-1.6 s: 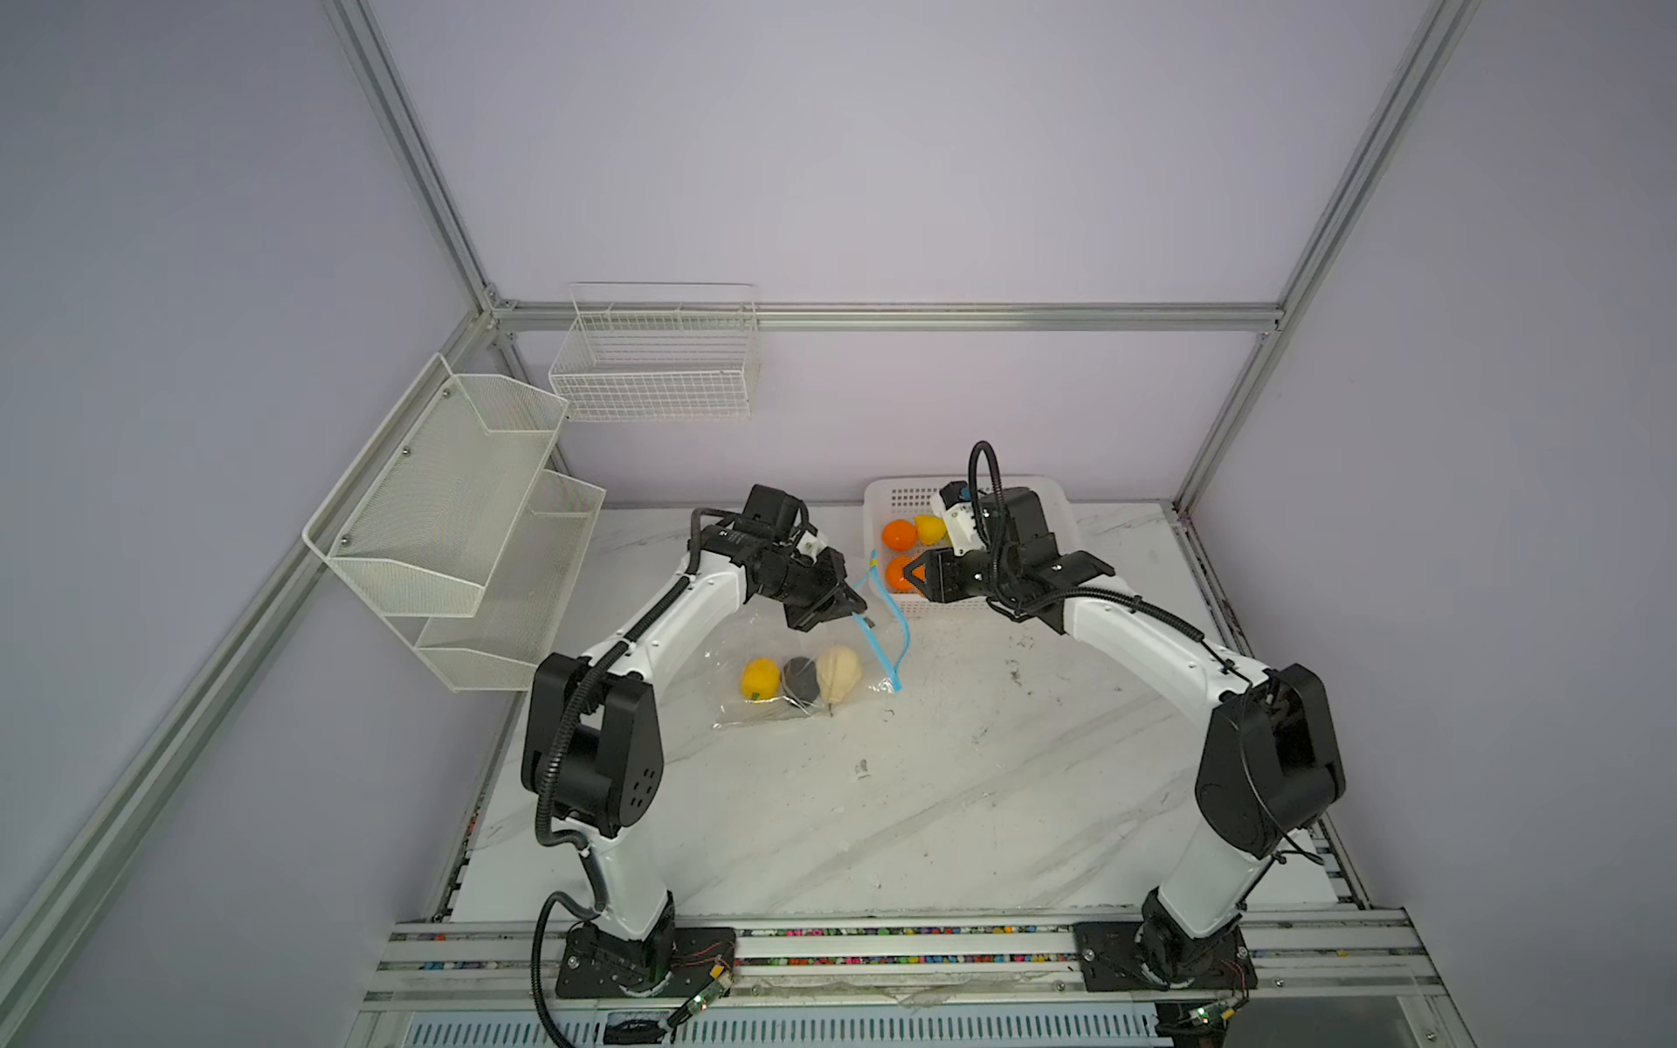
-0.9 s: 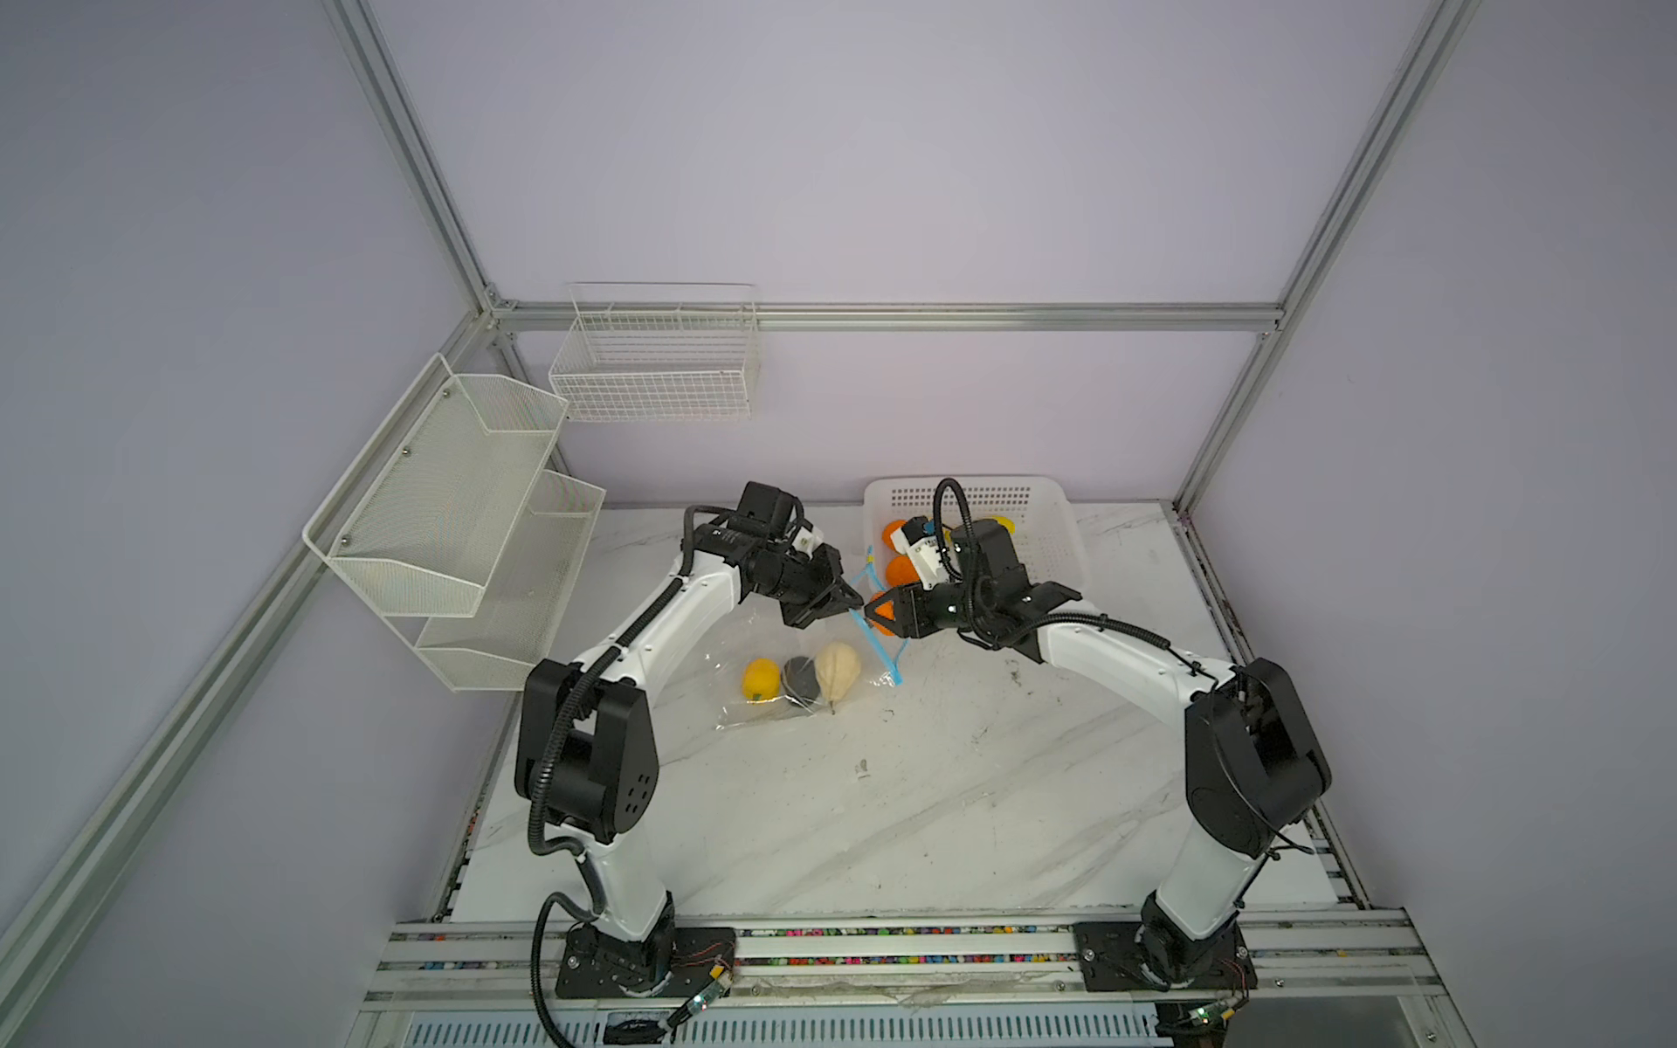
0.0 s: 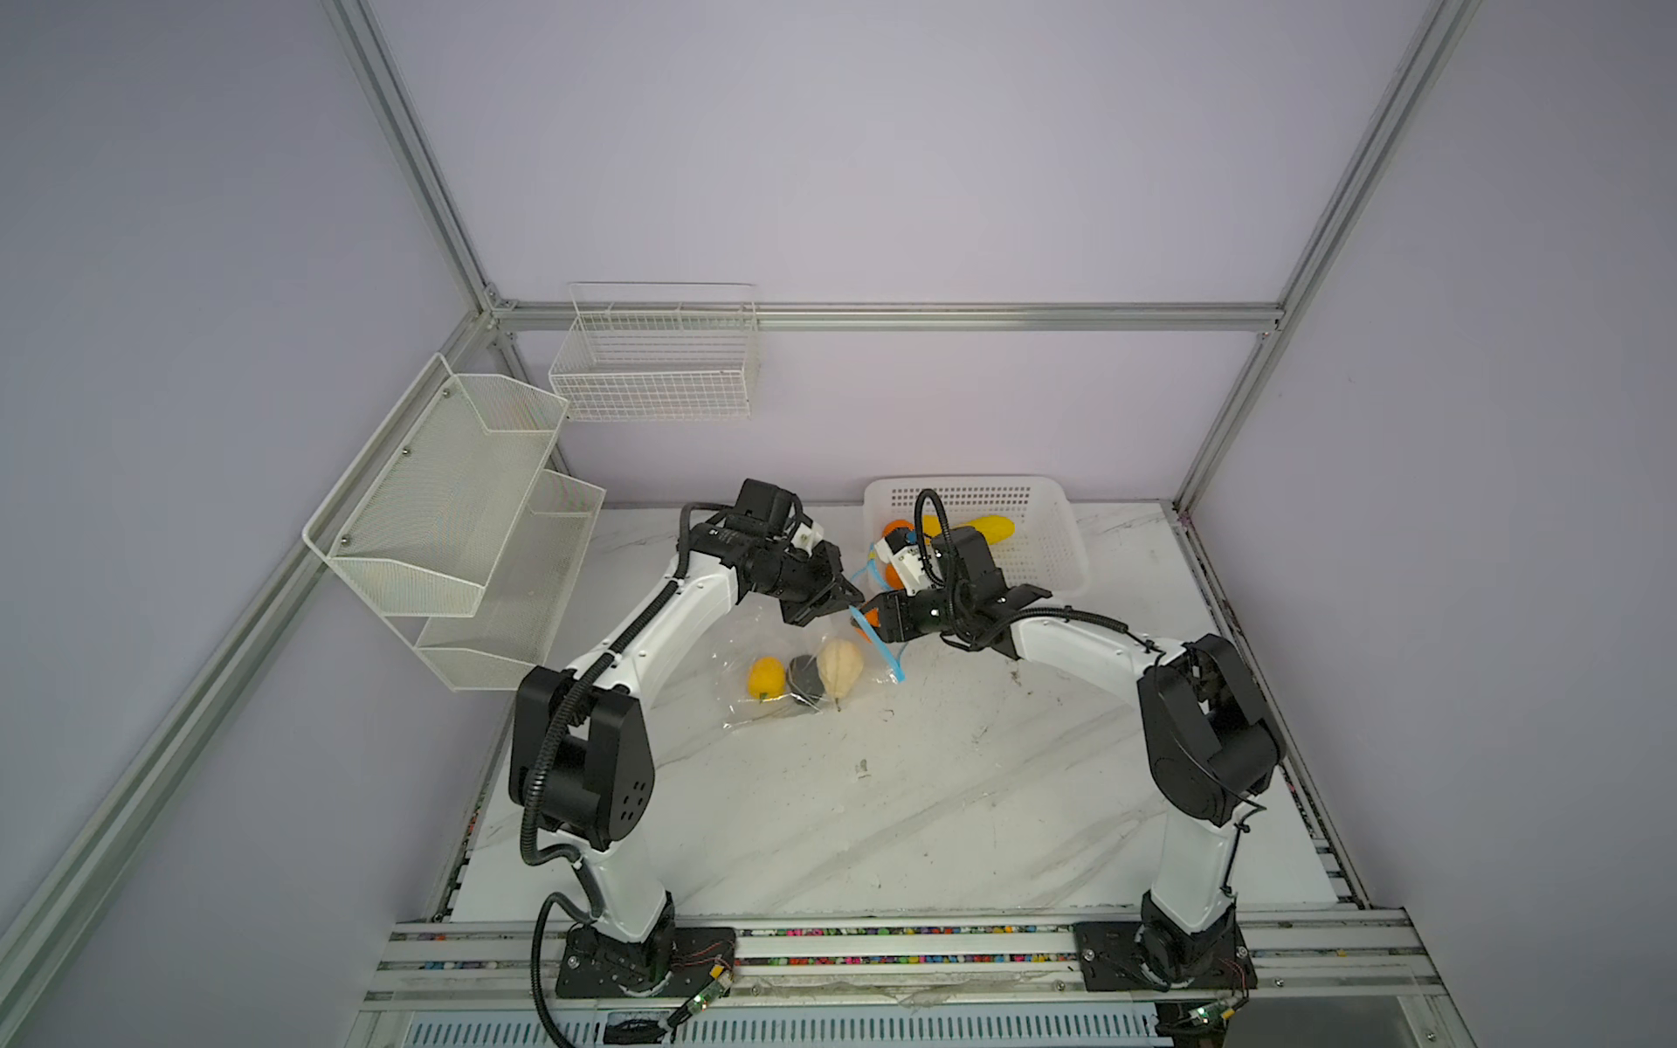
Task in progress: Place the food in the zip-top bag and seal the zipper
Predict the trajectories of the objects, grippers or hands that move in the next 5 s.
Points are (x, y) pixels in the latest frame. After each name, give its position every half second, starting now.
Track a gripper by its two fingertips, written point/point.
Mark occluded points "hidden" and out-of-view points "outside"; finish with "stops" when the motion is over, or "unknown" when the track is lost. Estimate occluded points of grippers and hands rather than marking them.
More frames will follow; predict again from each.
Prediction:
robot's right gripper: (852, 620)/(869, 615) (841, 611)/(859, 607) (840, 609)/(866, 603) (860, 589)/(889, 581) (920, 541)/(951, 538) (926, 539)/(956, 538) (898, 560)/(929, 557) stops

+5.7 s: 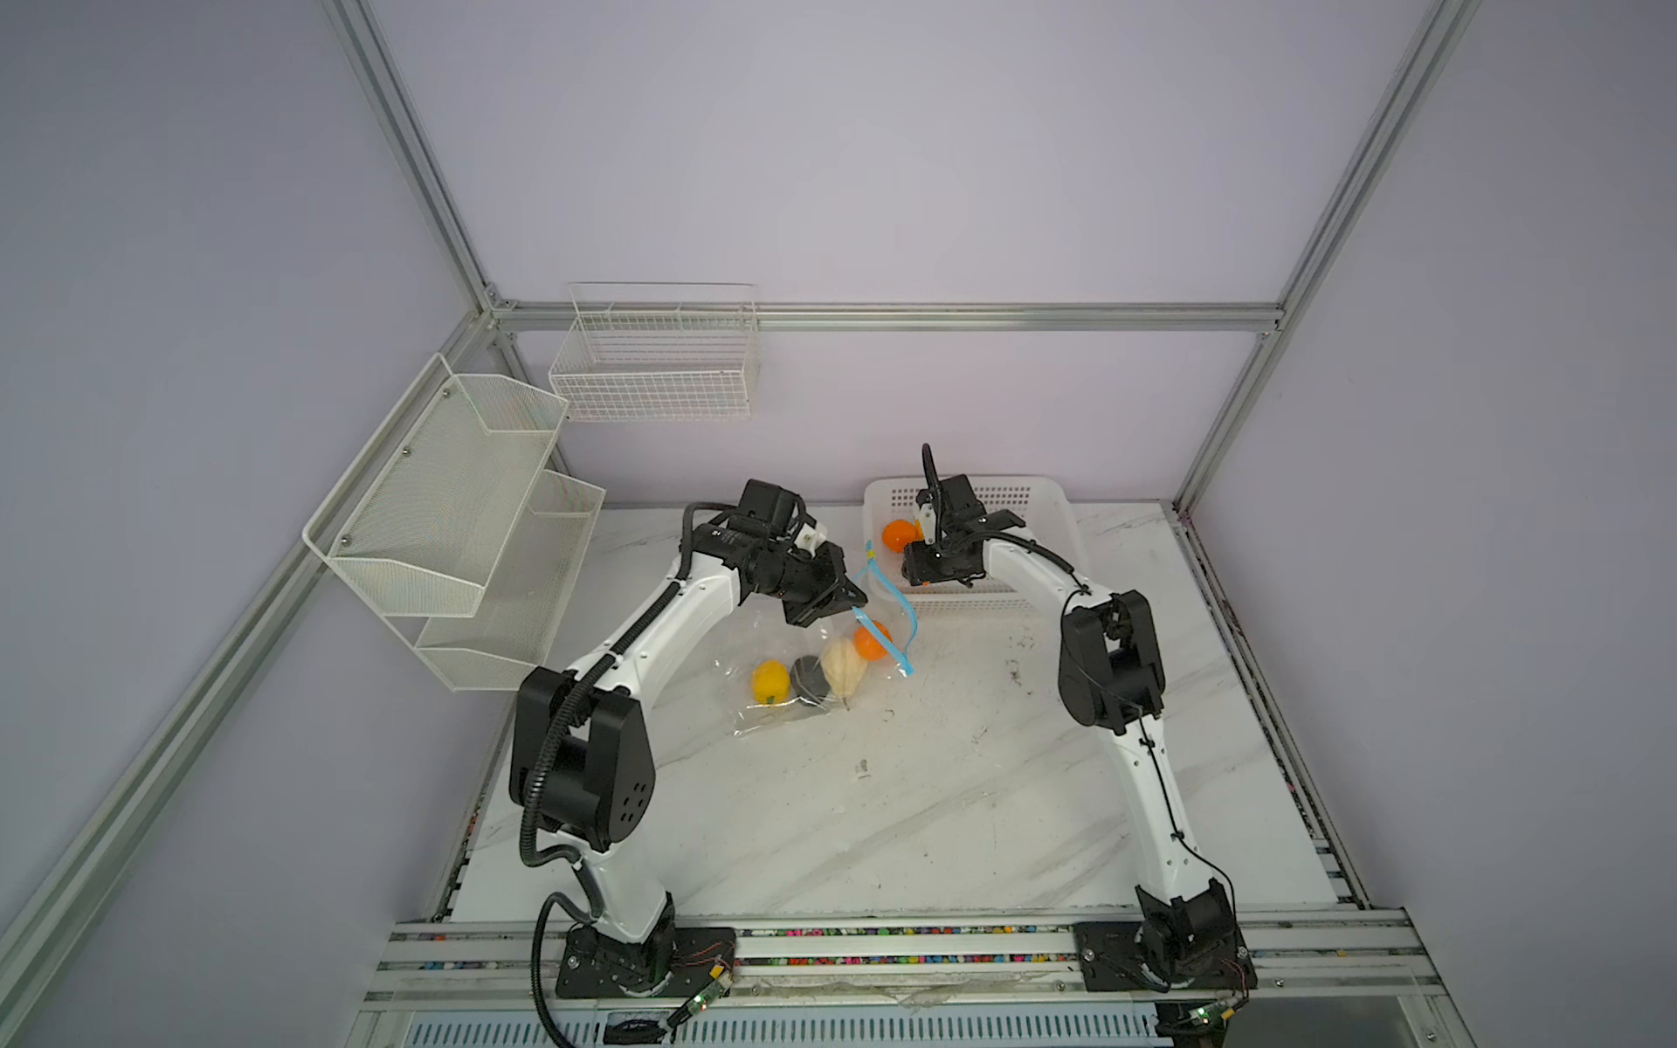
small orange fruit: (914, 569) (924, 555) (929, 554) (904, 570) (884, 586) (874, 596) (870, 597) (860, 603) (826, 627) (807, 639) (807, 639)
robot's right gripper: (905, 571)/(934, 567) (910, 551)/(940, 547) (912, 545)/(942, 541) (888, 576)/(913, 569) (869, 597)/(893, 589) (854, 604)/(877, 597) (845, 608)/(867, 602) (837, 605)/(863, 599) (839, 605)/(867, 599) (872, 593)/(902, 587) (895, 606)/(921, 606)

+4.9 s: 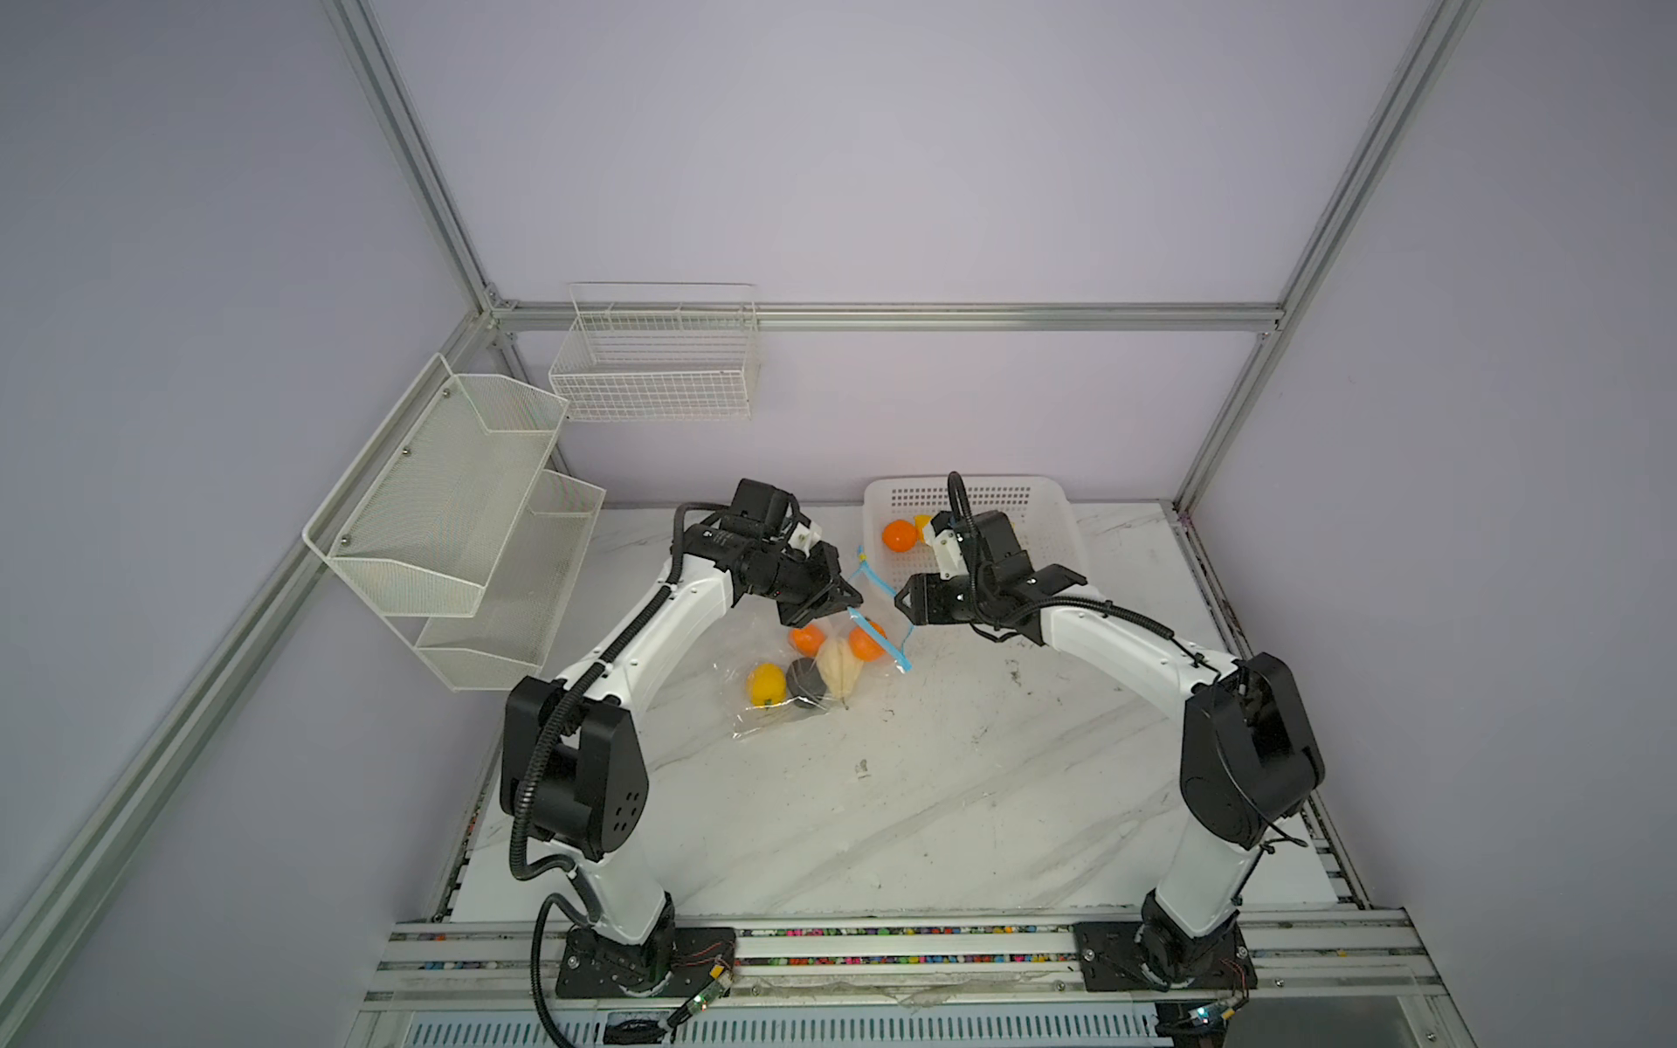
orange fruit: (865, 645) (863, 645) (857, 646) (842, 657) (833, 655) (837, 657) (849, 665) (855, 674) stops
small orange fruit: (807, 639) (806, 639) (803, 639) (798, 645) (769, 659) (755, 664) stops
robot's left gripper: (861, 601)/(862, 600) (861, 601)/(862, 600) (856, 600)/(858, 599) (839, 599)/(840, 599) (822, 586)/(823, 585) (829, 580)/(830, 580) (857, 594)/(858, 593) (871, 602)/(872, 602) (875, 608)/(876, 608) stops
robot's right gripper: (896, 602)/(924, 601) (891, 623)/(908, 623) (884, 621)/(890, 622) (867, 611)/(872, 611) (864, 605)/(869, 605) (870, 629)/(875, 628) (879, 628)/(895, 627) (948, 538)/(972, 540) (958, 537)/(990, 540) (973, 507)/(1011, 526) (971, 511)/(1016, 538)

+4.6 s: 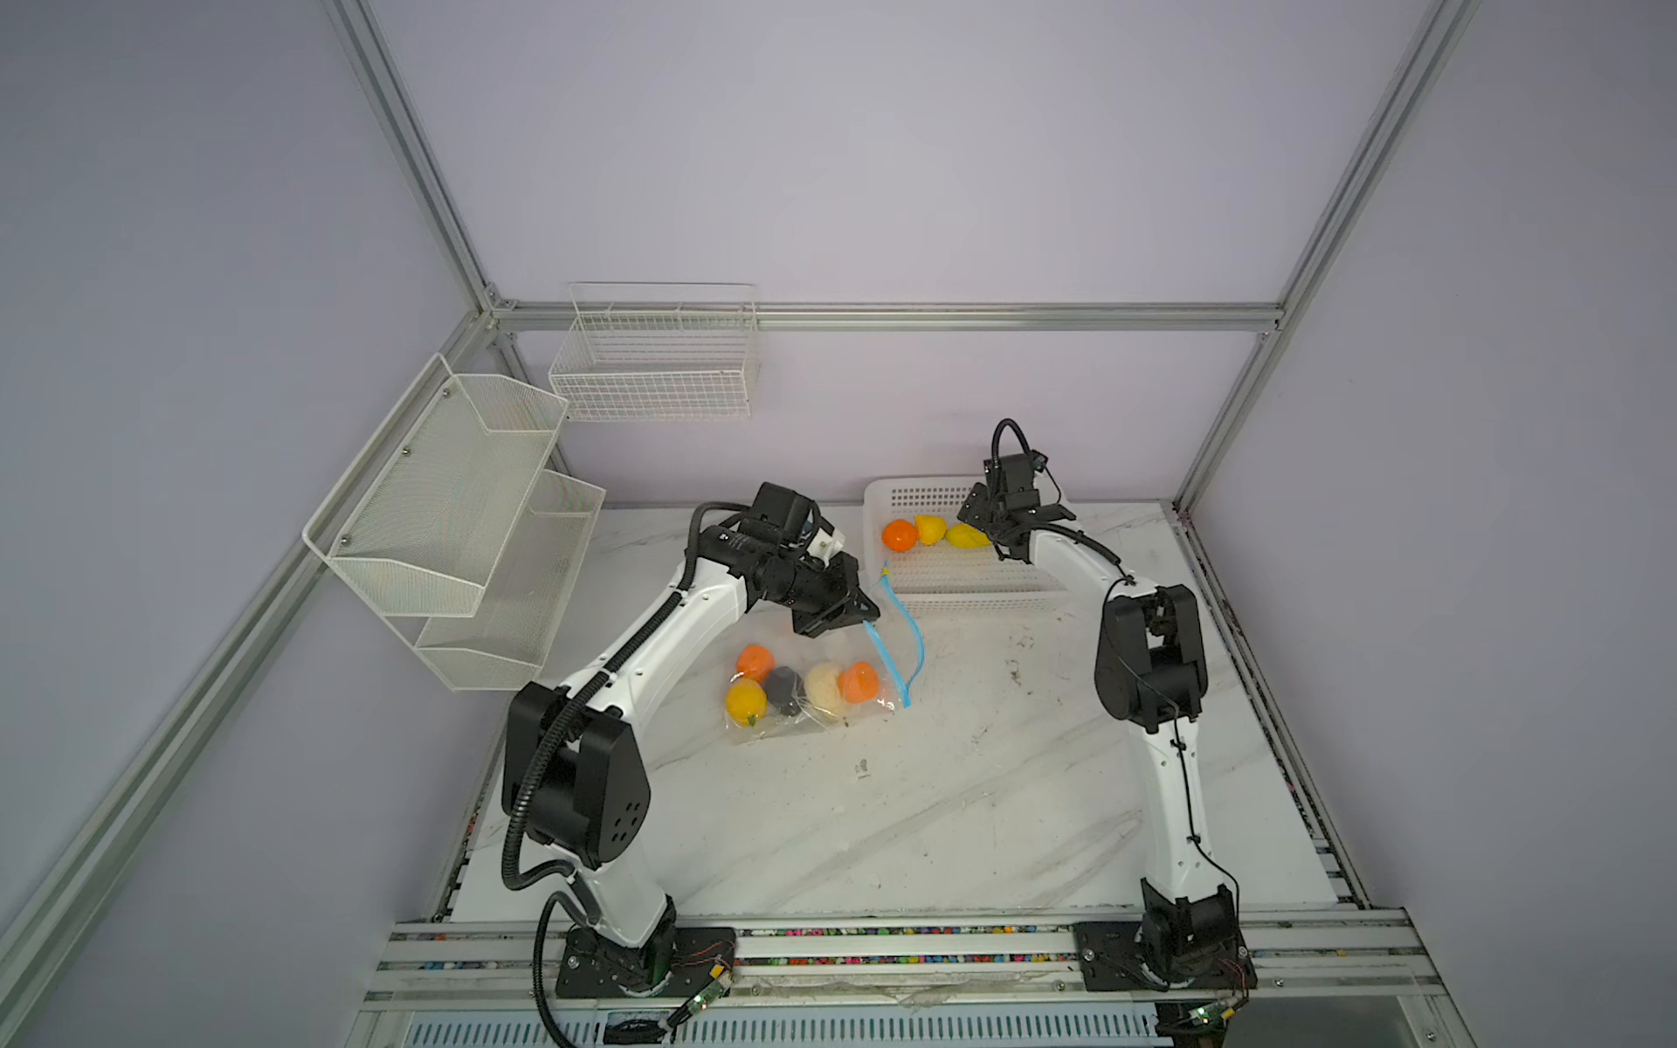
long yellow toy food: (983, 532) (977, 537) (977, 540) (980, 540) (983, 540) (967, 547) (945, 560) (923, 578) (906, 609) (903, 624) (896, 624)
robot's right gripper: (975, 502)/(1014, 524) (970, 512)/(1014, 538) (971, 523)/(1010, 544) (978, 532)/(1007, 544) (975, 522)/(1000, 531) (975, 501)/(999, 510) (953, 517)/(976, 523) (901, 578)/(919, 577) (885, 608)/(900, 605) (884, 625)/(899, 622) (875, 622)/(890, 619)

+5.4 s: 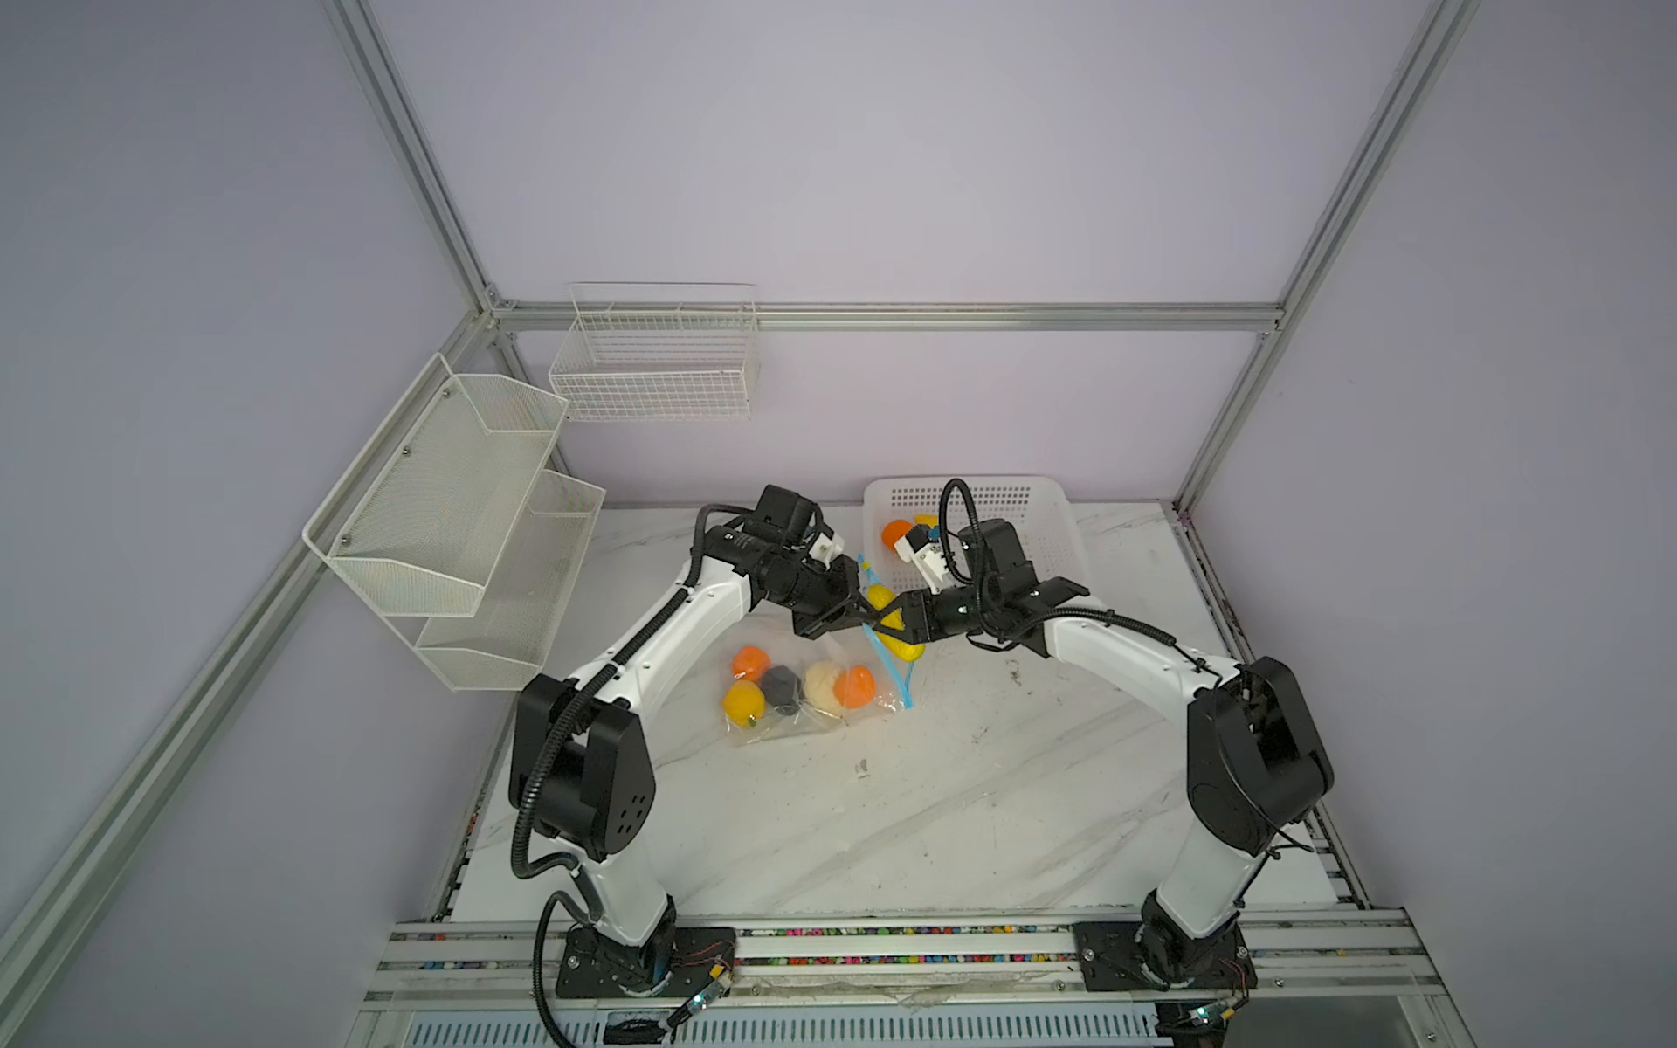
long yellow toy food: (894, 624) (896, 635) (877, 658) (865, 660) (857, 656) stops
robot's right gripper: (871, 624)/(885, 621) (872, 640)/(887, 636) (869, 625)/(889, 621) (868, 618)/(894, 613) (912, 564)/(942, 558) (906, 554)/(936, 547) (898, 553)/(926, 544) (884, 535)/(913, 526) stops

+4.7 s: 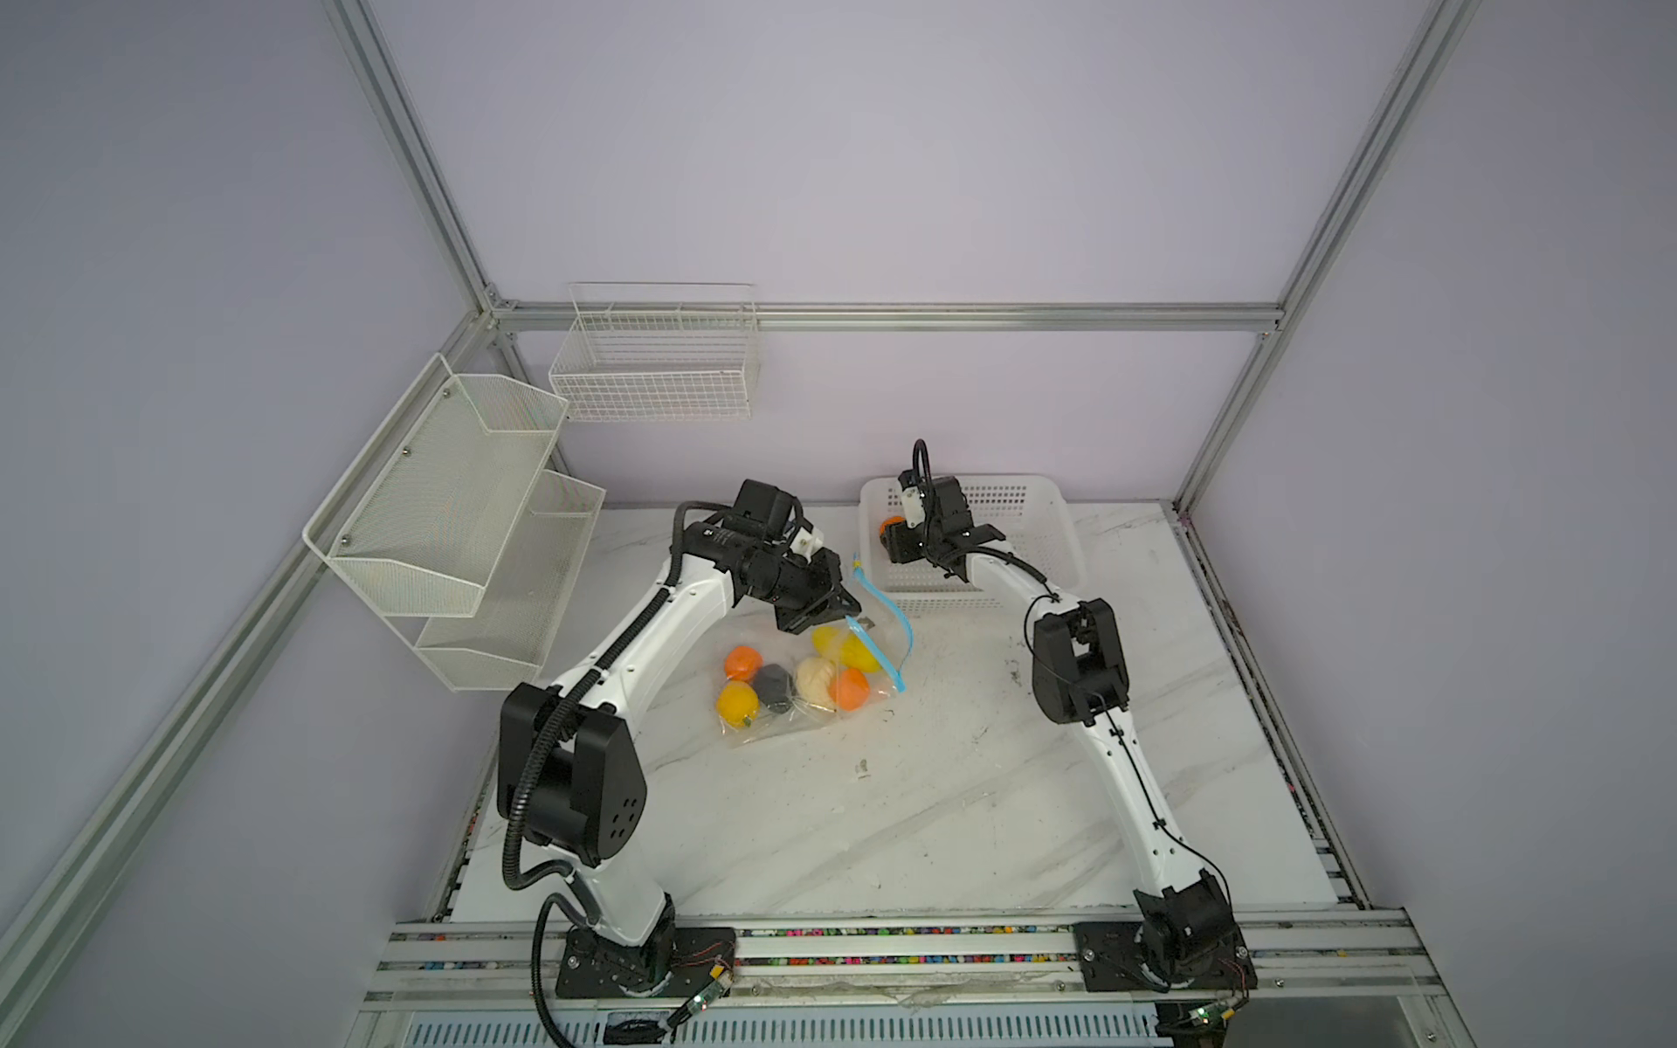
orange fruit: (894, 534) (896, 534) (901, 532) (907, 529) (919, 529) (920, 548) (889, 587) (880, 618) (880, 639) (875, 645) (859, 679)
robot's right gripper: (881, 538)/(909, 530) (885, 539)/(912, 532) (889, 534)/(917, 526) (892, 532)/(920, 525) (906, 529)/(935, 523) (911, 555)/(939, 546) (878, 599)/(902, 588) (870, 628)/(893, 619) (861, 651)/(885, 641) stops

